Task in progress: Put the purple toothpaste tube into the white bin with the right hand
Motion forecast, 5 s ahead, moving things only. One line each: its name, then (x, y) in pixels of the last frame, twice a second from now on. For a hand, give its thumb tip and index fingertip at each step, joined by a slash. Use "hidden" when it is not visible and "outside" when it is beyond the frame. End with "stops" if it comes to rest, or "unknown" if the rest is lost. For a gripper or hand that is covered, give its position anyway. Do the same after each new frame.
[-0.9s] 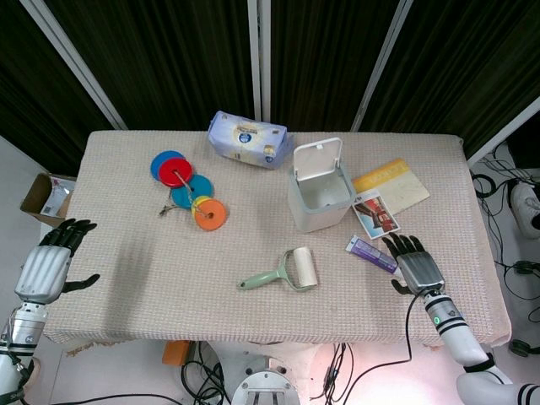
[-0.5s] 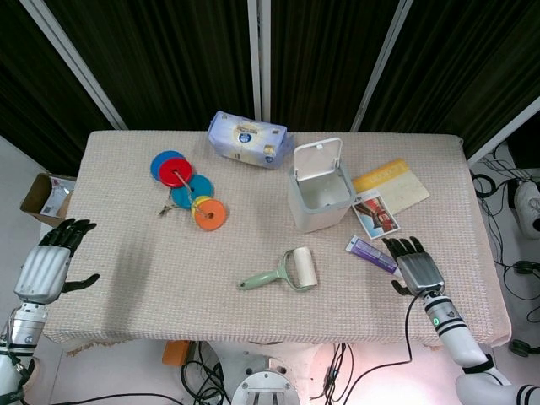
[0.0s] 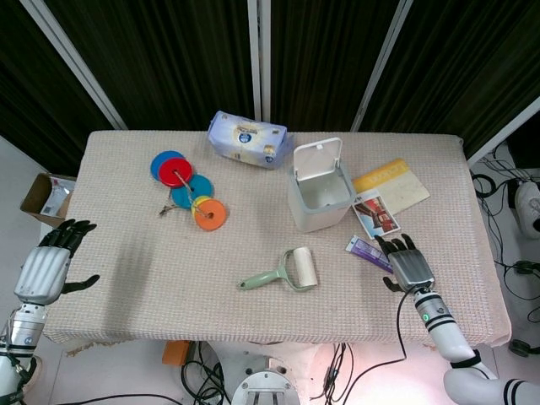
purple toothpaste tube: (375, 256) (375, 257) (376, 259) (382, 248) (383, 215) (353, 186) (349, 189) (345, 192) (336, 198) stops
right robot hand: (384, 278)/(375, 236) (379, 275)/(370, 238) (379, 268)/(371, 246) (384, 256)/(378, 237) (387, 226)/(382, 204) (357, 200)/(352, 178) (354, 201)/(347, 180) (347, 200)/(336, 175) (338, 196)/(324, 169) (358, 204)/(339, 160) (412, 230)/(402, 177)

